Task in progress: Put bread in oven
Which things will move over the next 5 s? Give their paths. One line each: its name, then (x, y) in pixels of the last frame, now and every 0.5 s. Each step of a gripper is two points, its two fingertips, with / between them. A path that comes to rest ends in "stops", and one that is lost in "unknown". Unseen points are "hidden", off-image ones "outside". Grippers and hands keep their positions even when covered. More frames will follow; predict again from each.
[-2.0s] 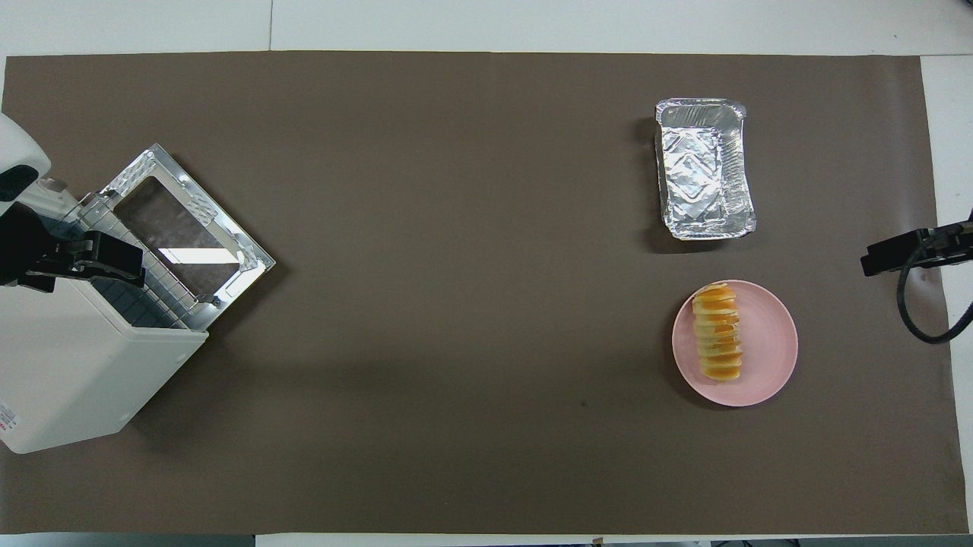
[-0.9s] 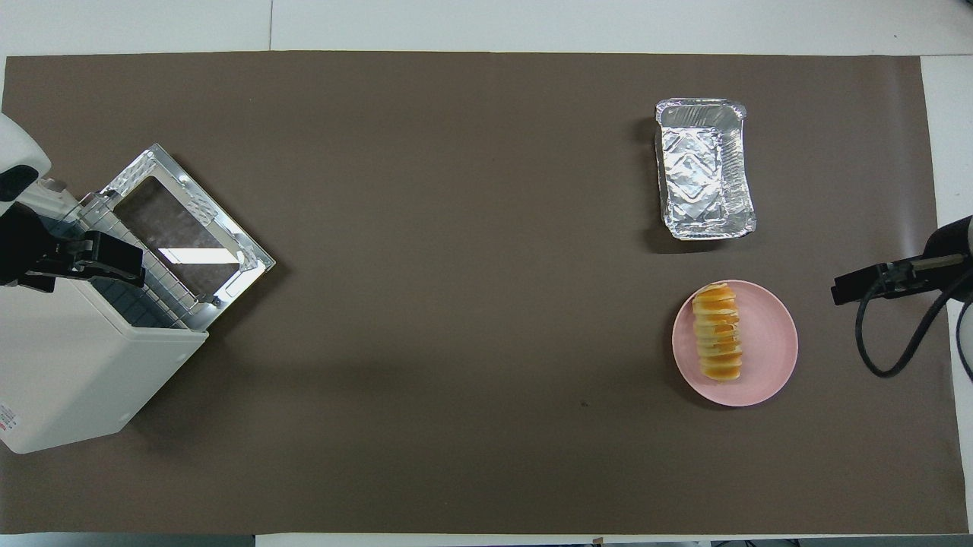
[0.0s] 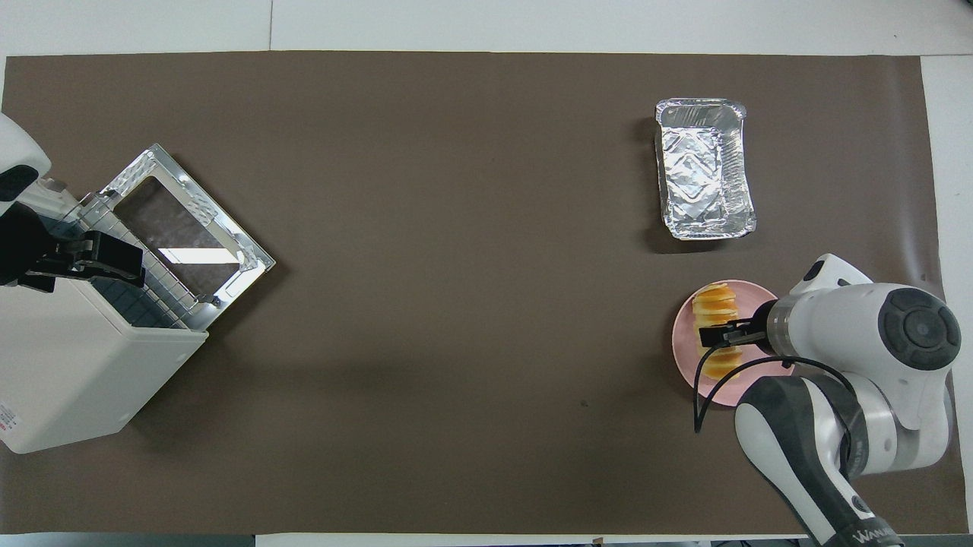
golden ridged bread roll: (718, 333) (717, 333) (711, 332) (710, 325) (723, 293) (731, 219) (719, 179) (703, 162) (694, 164) stops
robot's right gripper: (766, 323)/(709, 333) (748, 314)/(695, 323) (728, 316)/(705, 318) (713, 311)/(703, 312) (731, 279)/(721, 280) (737, 196)/(727, 197) (718, 157)/(709, 159) (706, 142)/(698, 144) (703, 152)/(690, 155) (744, 142)/(691, 154) (768, 141)/(715, 154)

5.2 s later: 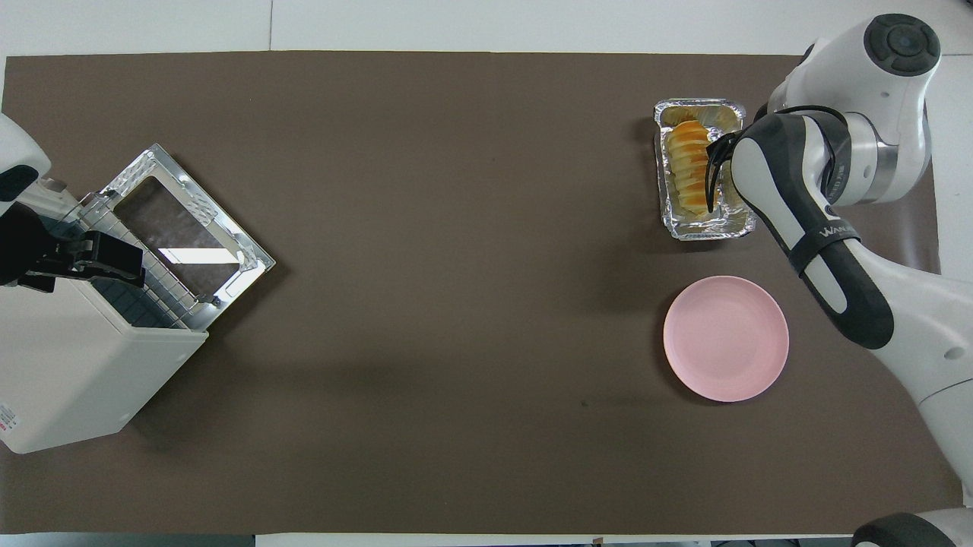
golden ridged bread roll: (690, 166) (692, 167) (699, 170) (678, 173) (582, 182) (468, 219) (447, 237) stops
aluminium foil tray: (704, 169) (705, 170) (710, 172) (687, 175) (583, 182) (467, 221) (444, 240) stops
robot's left gripper: (136, 277)/(51, 283) (136, 277)/(51, 283) (136, 277)/(51, 283) (136, 277)/(51, 283) (136, 277)/(51, 283) (136, 277)/(51, 283) (136, 277)/(51, 283) (136, 277)/(51, 283) (136, 281)/(50, 287) (187, 286)/(103, 284) (356, 231)/(281, 230)
robot's right gripper: (770, 144)/(718, 159) (755, 157)/(730, 165) (741, 159)/(740, 160) (733, 159)/(732, 159) (615, 171)/(614, 171) (502, 212)/(500, 212) (486, 235)/(485, 235) (492, 241)/(481, 239) (546, 229)/(491, 215) (699, 185)/(633, 175) (860, 209)/(788, 215)

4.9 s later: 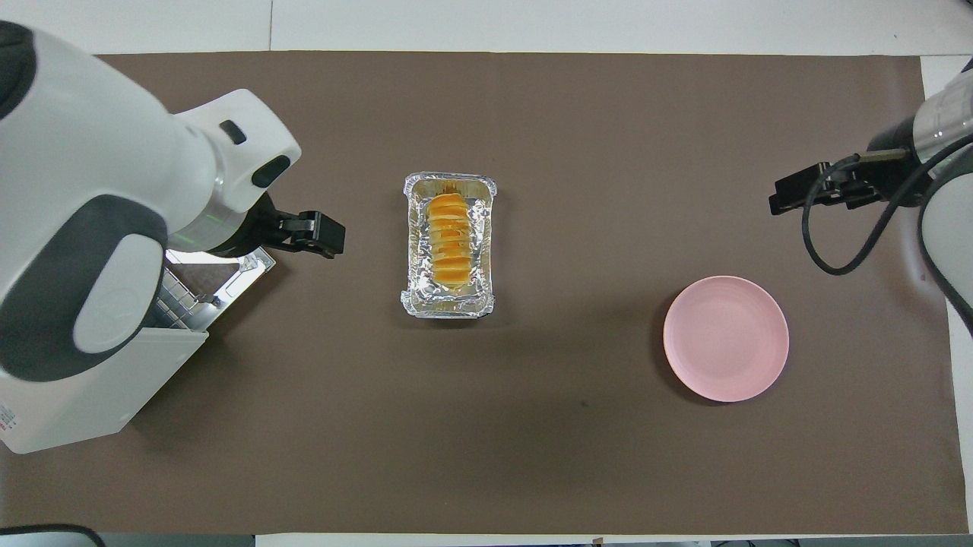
golden ridged bread roll: (450, 240) (450, 240) (450, 240) (450, 240) (450, 240) (453, 243) (437, 228) (291, 209) (176, 223) (131, 244) (103, 267)
aluminium foil tray: (448, 245) (448, 245) (448, 245) (448, 245) (448, 245) (452, 247) (436, 231) (283, 214) (170, 227) (127, 247) (98, 268)
robot's left gripper: (324, 248)/(246, 243) (458, 184)/(396, 188) (511, 240)/(455, 242) (499, 263)/(466, 265) (506, 256)/(477, 259) (490, 262)/(489, 262) (460, 243)/(459, 244) (328, 193)/(327, 193) (208, 205)/(208, 206) (154, 223)/(154, 224) (131, 251)/(131, 252)
robot's right gripper: (845, 199)/(774, 204) (911, 246)/(829, 255) (928, 257)/(844, 266) (937, 258)/(852, 267) stops

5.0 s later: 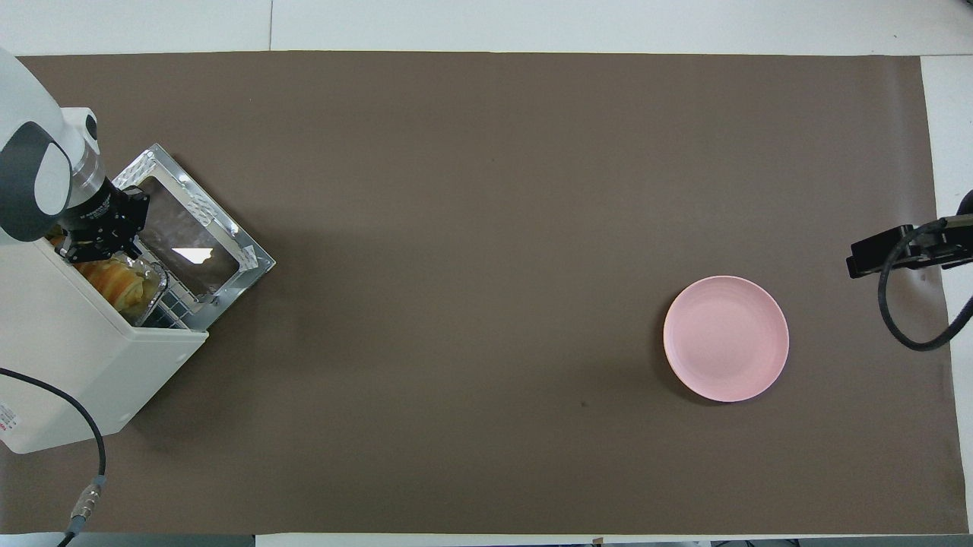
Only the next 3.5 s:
robot's left gripper: (131, 252)/(131, 253) (142, 263)/(141, 264) (152, 254)/(133, 270) (175, 209)/(118, 243) (212, 185)/(142, 211) (113, 226)/(24, 245) (106, 244)/(21, 261) (118, 243)/(35, 257)

